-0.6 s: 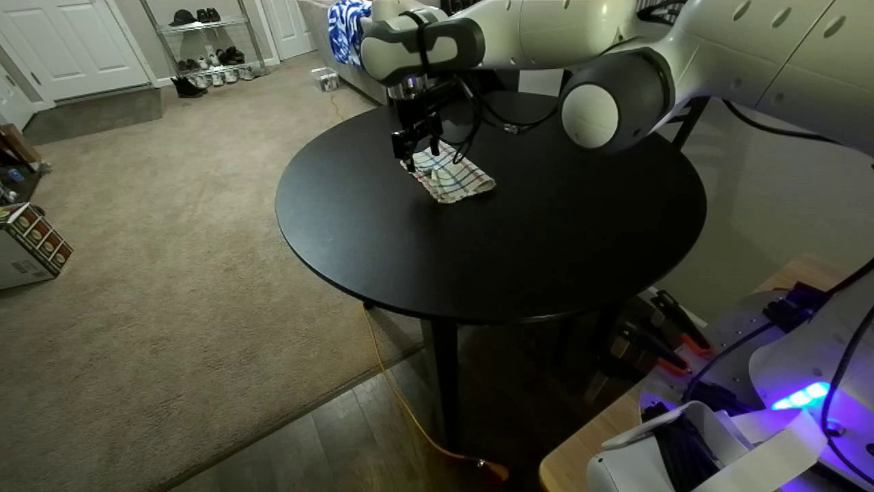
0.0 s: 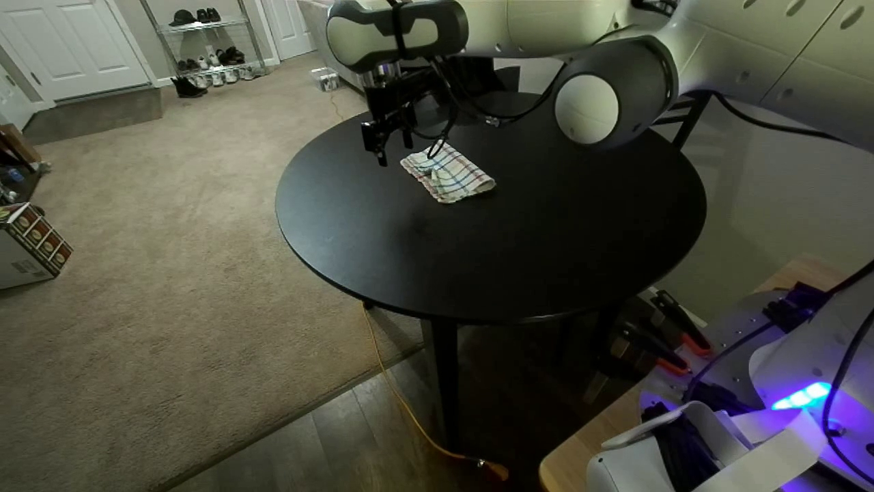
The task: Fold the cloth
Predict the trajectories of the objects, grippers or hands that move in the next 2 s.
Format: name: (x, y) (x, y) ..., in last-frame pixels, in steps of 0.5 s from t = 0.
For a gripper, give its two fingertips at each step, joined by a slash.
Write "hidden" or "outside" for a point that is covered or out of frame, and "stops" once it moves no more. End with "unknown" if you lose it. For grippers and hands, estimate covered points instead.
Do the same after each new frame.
gripper: (409, 147)/(385, 164) (383, 126)/(353, 140) (368, 112)/(331, 120) stops

